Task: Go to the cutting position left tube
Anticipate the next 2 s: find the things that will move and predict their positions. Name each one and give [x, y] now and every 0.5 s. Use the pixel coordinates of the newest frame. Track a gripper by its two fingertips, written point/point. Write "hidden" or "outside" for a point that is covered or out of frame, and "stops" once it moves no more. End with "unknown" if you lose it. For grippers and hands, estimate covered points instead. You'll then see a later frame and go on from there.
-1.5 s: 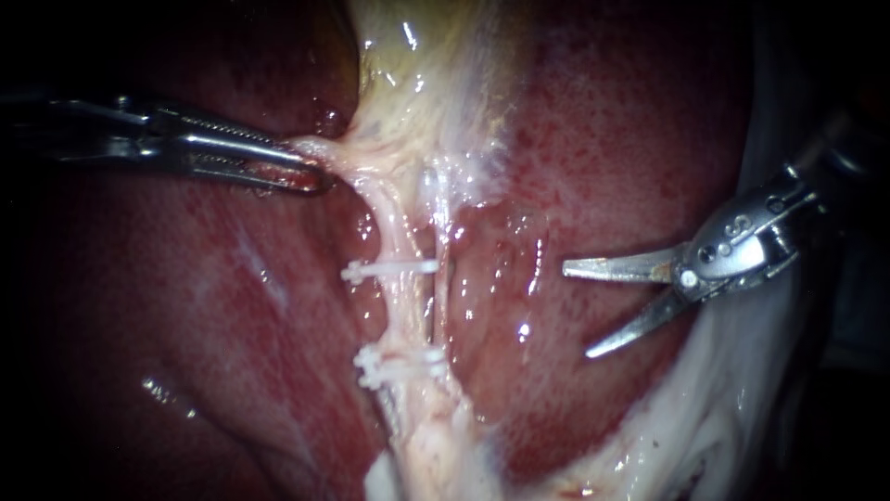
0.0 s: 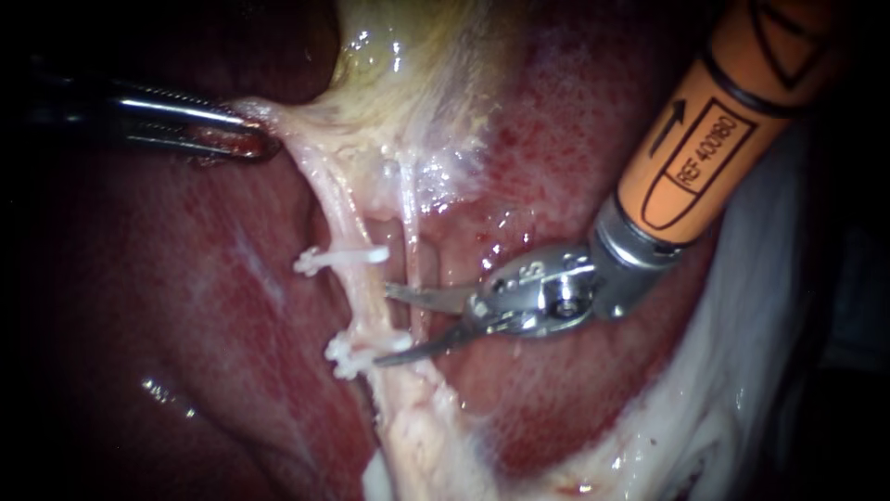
right gripper: [382, 289]/[374, 363] [380, 288]/[371, 355] [346, 293]/[340, 354] [290, 283]/[295, 347] [273, 284]/[284, 352]

